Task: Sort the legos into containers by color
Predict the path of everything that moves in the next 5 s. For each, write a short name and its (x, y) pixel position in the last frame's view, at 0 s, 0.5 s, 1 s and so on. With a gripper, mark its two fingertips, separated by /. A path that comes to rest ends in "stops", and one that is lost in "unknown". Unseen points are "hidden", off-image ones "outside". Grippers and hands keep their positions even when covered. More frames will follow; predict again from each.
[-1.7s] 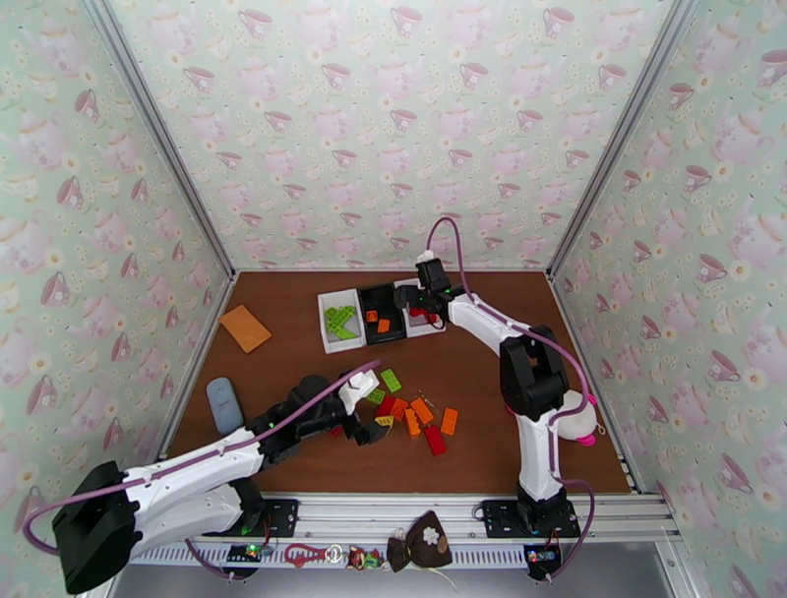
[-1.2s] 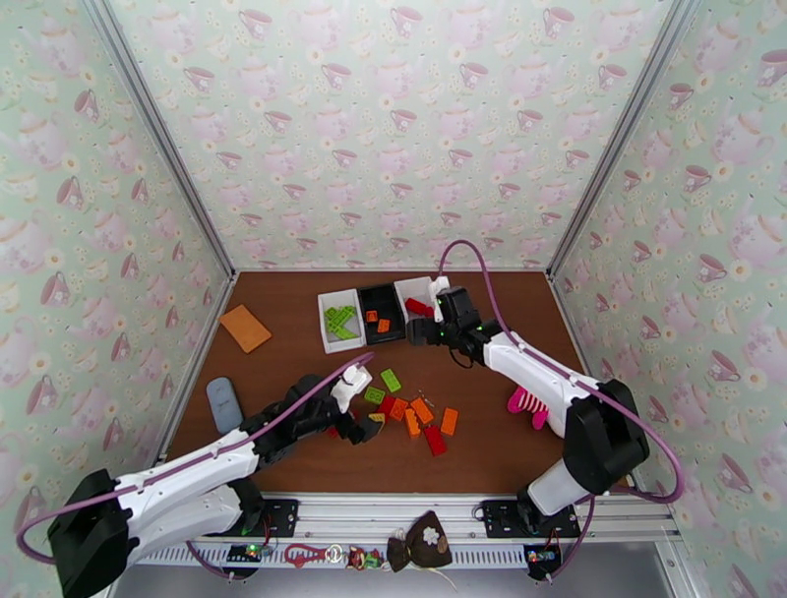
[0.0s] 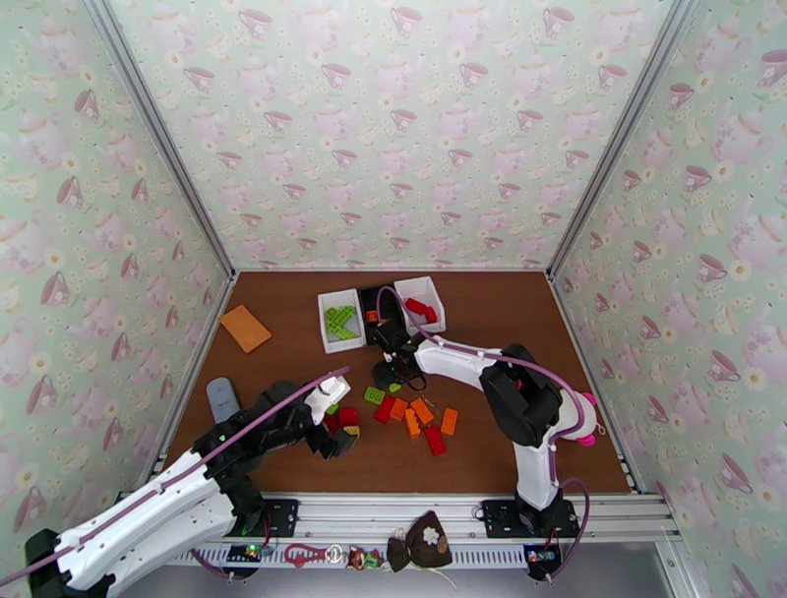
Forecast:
green lego brick: (391, 381) hidden hidden hidden hidden (346, 314) stops
left gripper: (337, 388)/(360, 429) (329, 383)/(355, 421) (322, 378)/(349, 412) (315, 374)/(345, 405) (311, 372)/(344, 401) (309, 376)/(348, 392) (314, 375)/(352, 380) (317, 399)/(347, 399) (320, 410)/(334, 411) (323, 390)/(338, 391) (326, 369)/(341, 372)
right gripper: (382, 381)/(398, 375) (376, 364)/(391, 359) (369, 347)/(384, 343) (357, 332)/(372, 328) (336, 320)/(353, 314) (342, 314)/(370, 304) (370, 341)/(403, 331) (381, 351)/(417, 342) stops

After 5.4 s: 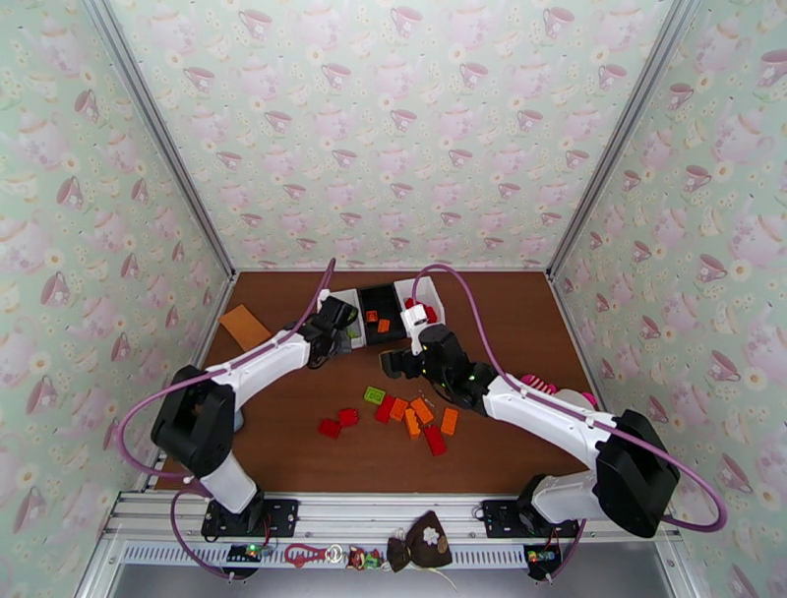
left gripper: (334, 337)/(348, 340) (337, 319)/(352, 320) (330, 311)/(364, 315) (347, 344)/(378, 373) (345, 375)/(370, 414) (343, 389)/(364, 431) (344, 389)/(365, 432) (344, 385)/(366, 427) (341, 380)/(366, 419) (338, 377)/(366, 412) (336, 376)/(368, 406)
right gripper: (380, 356)/(416, 347) (378, 351)/(414, 343) (390, 354)/(427, 348) (412, 383)/(448, 379) (408, 411)/(440, 408) (398, 426)/(425, 422) (400, 426)/(418, 423) (386, 398)/(401, 395) (373, 350)/(387, 348) (371, 327)/(390, 324) (372, 319)/(398, 315)

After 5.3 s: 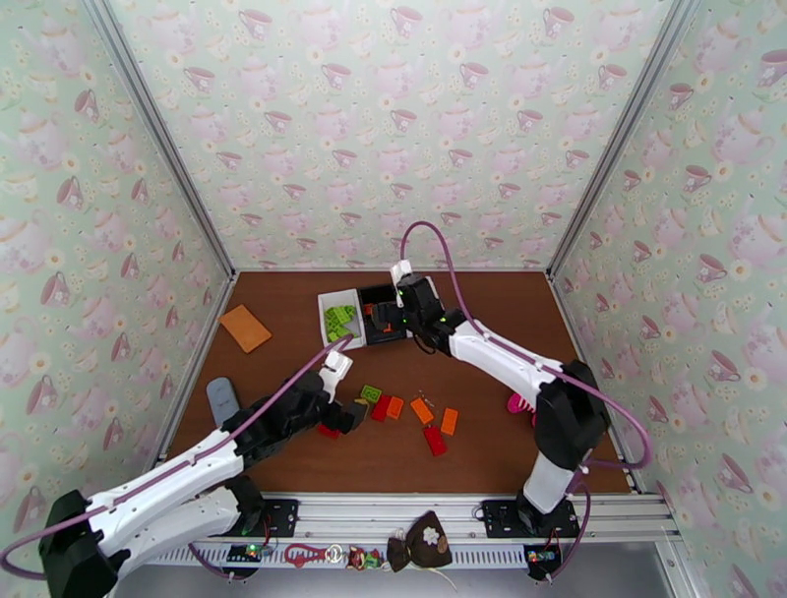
green lego brick: (370, 394) (370, 394) hidden (369, 395) hidden hidden hidden hidden hidden hidden (339, 313)
left gripper: (334, 375)/(369, 402) (348, 381)/(383, 398) (361, 380)/(392, 394) (366, 387)/(386, 396) (365, 389)/(380, 396) (353, 368)/(369, 373) (342, 338)/(358, 341) (334, 310)/(349, 313) (325, 303)/(357, 304) (339, 329)/(370, 346) (353, 358)/(381, 390)
right gripper: (373, 315)/(403, 310) (395, 341)/(430, 335) (409, 347)/(444, 342) (411, 349)/(446, 345) (411, 349)/(446, 345) (397, 354)/(433, 347) (374, 352)/(410, 343) (353, 343)/(387, 331) (353, 343)/(387, 331) (383, 367)/(419, 358) (409, 396)/(446, 391)

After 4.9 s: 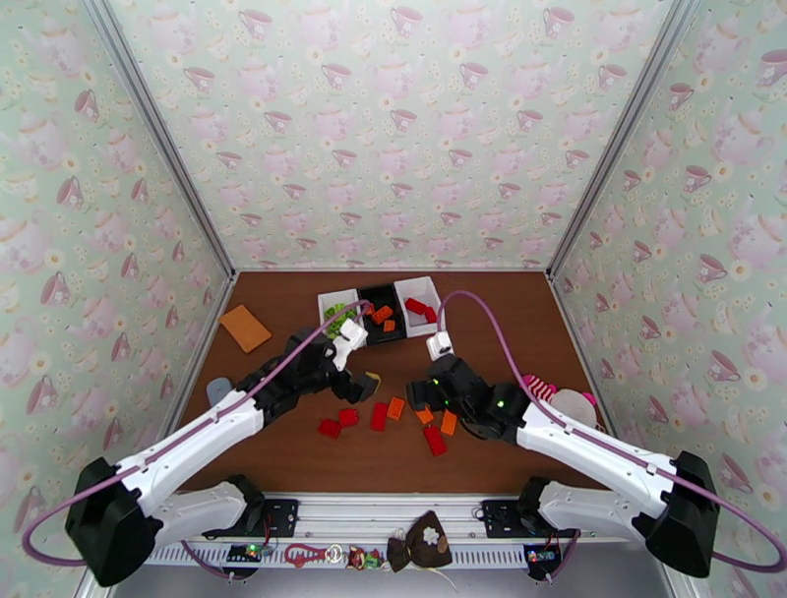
red lego brick: (434, 439) (434, 439) hidden hidden hidden hidden hidden hidden hidden hidden (418, 299)
left gripper: (350, 349)/(380, 379) (365, 391)/(384, 436) (368, 399)/(381, 443) (366, 397)/(382, 441) (365, 395)/(382, 439) (370, 374)/(392, 413) (374, 353)/(401, 388) (373, 350)/(401, 382) (370, 349)/(398, 382) (358, 357)/(386, 392) (349, 374)/(372, 411)
right gripper: (407, 386)/(444, 380) (419, 437)/(454, 434) (419, 447)/(446, 443) (416, 442)/(438, 439) (413, 438)/(430, 434) (412, 385)/(429, 382) (411, 332)/(427, 330) (411, 308)/(426, 305) (405, 298)/(426, 294) (406, 306)/(437, 298) (413, 332)/(446, 320)

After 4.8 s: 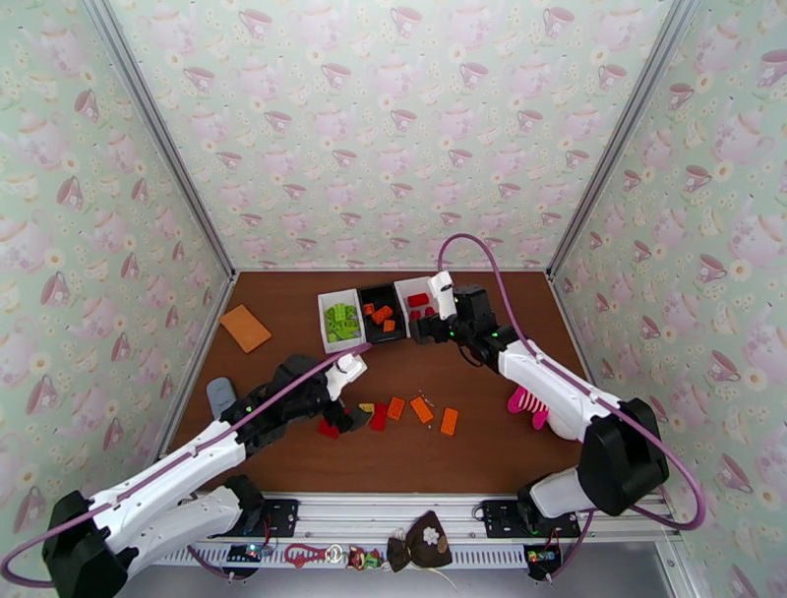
small red lego brick: (348, 417) hidden hidden hidden hidden hidden (399, 353) (415, 303) (417, 287) hidden (416, 306)
left gripper: (348, 369)/(374, 406) (352, 381)/(368, 420) (355, 393)/(363, 433) (350, 401)/(357, 432) (349, 408)/(354, 423) (363, 391)/(369, 405) (395, 350)/(405, 362) (411, 302)/(422, 311) (410, 287)/(426, 296) (404, 285)/(430, 299) (395, 316)/(423, 338)
right gripper: (409, 325)/(443, 314) (417, 343)/(450, 329) (425, 362)/(457, 345) (429, 367)/(461, 349) (429, 366)/(461, 349) (430, 365)/(463, 350) (431, 363)/(466, 351) (430, 363)/(466, 351) (430, 361)/(465, 351) (431, 361)/(467, 351) (443, 365)/(481, 360)

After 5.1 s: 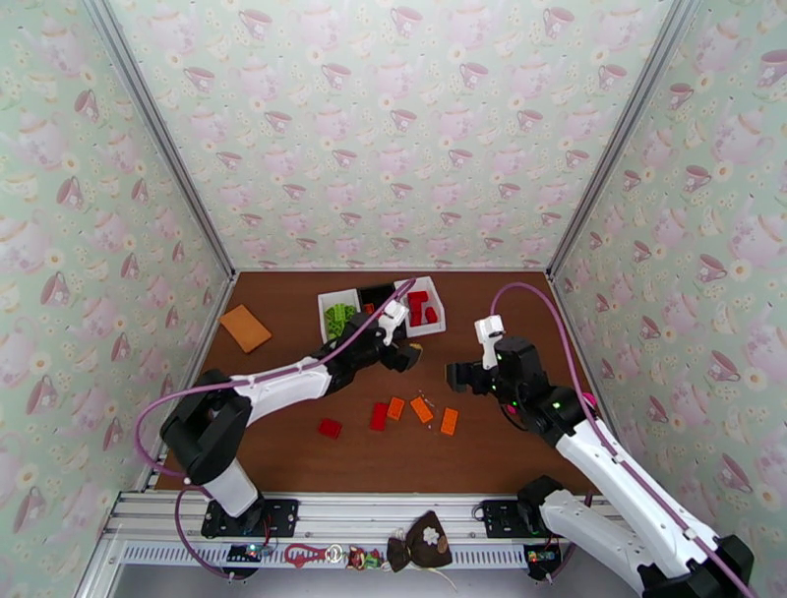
orange lego brick: (449, 421) (449, 421) (449, 421) (449, 421) (449, 421) (448, 421) hidden hidden hidden hidden (374, 327)
left gripper: (393, 324)/(422, 348) (385, 358)/(408, 395) (392, 396)/(406, 444) (391, 395)/(407, 444) (390, 386)/(408, 439) (380, 378)/(402, 427) (364, 373)/(391, 410) (349, 370)/(378, 402) (344, 372)/(373, 404) (345, 377)/(373, 413) (347, 381)/(374, 420)
right gripper: (446, 367)/(484, 362) (455, 384)/(492, 388) (438, 413)/(472, 418) (434, 420)/(466, 423) (439, 420)/(456, 423) (430, 401)/(446, 404) (405, 354)/(421, 354) (382, 323)/(398, 319) (373, 325)/(392, 319) (378, 338)/(405, 330) (381, 348)/(414, 338)

